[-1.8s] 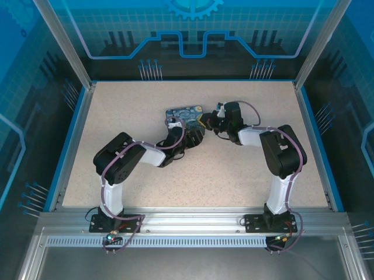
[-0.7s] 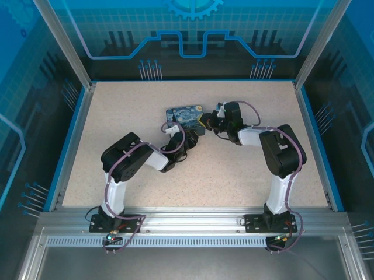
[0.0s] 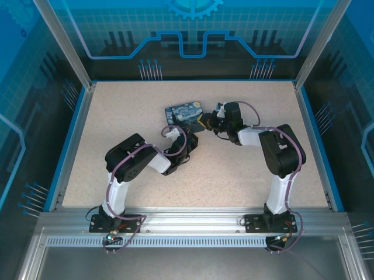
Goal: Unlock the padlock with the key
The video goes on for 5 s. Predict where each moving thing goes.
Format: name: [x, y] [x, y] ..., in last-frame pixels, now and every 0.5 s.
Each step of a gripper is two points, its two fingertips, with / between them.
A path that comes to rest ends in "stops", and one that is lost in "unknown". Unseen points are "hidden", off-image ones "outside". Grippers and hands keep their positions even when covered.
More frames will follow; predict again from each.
Starry Night tin box: [185, 119] [185, 119] [185, 119] [185, 120] [182, 124] stops
small silver key: [197, 118] [197, 118] [192, 104] [188, 100] [186, 105] [184, 111] stops
robot's left gripper: [192, 138]/[194, 136] [188, 142]/[196, 137] [176, 142]/[188, 136] [169, 147]/[183, 141] [170, 150]/[184, 145] [173, 147]/[187, 145] [176, 143]/[191, 143] [179, 141]/[191, 139] [184, 141]/[193, 138] [183, 141]/[189, 137] [182, 142]/[186, 138]
robot's right gripper: [199, 119]/[199, 120] [199, 119]/[199, 120] [194, 101]/[194, 101] [189, 100]/[189, 100] [185, 111]/[185, 111] stops

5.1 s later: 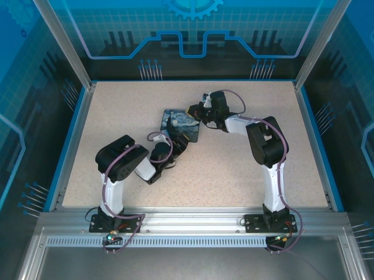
Starry Night tin box: [180, 125] [180, 125] [180, 126] [180, 127] [182, 129] [183, 132] [183, 133] stops
small silver key: [186, 111] [185, 111] [185, 112] [185, 113] [189, 113] [198, 125] [198, 139] [196, 146] [194, 145] stops
robot's right gripper: [187, 113]/[187, 113] [186, 113]/[186, 113] [186, 113]/[186, 113] [186, 113]/[186, 113] [190, 110]/[191, 110] [203, 126]/[203, 126] [198, 144]/[198, 145] [199, 146]/[199, 146] [197, 146]/[197, 146] stops

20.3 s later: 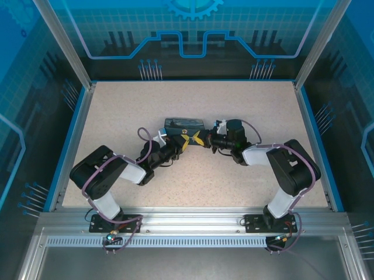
Starry Night tin box: [185, 132] [184, 132] [184, 131] [183, 130] [182, 129] [184, 131] [189, 135] [194, 138] stops
small padlock: [187, 137] [187, 136] [187, 136] [186, 137] [185, 139] [186, 142] [189, 147] [192, 151] [192, 151] [191, 150] hidden
small silver key: [192, 138] [190, 136] [190, 136] [189, 137] [189, 139] [190, 143] [191, 146] hidden [196, 153] hidden hidden
robot's left gripper: [189, 139]/[189, 139] [188, 138]/[188, 138] [188, 138]/[189, 138] [188, 139]/[188, 138] [187, 141]/[187, 140] [187, 144]/[188, 143] [193, 152]/[193, 152] stops
robot's right gripper: [194, 136]/[194, 136] [193, 136]/[193, 136] [191, 137]/[191, 137] [190, 136]/[190, 136] [189, 138]/[189, 138] [188, 141]/[192, 148] [192, 145]/[200, 154] [200, 150]/[206, 149] [198, 160]/[204, 156] [197, 160]/[203, 154] [196, 157]/[202, 151]

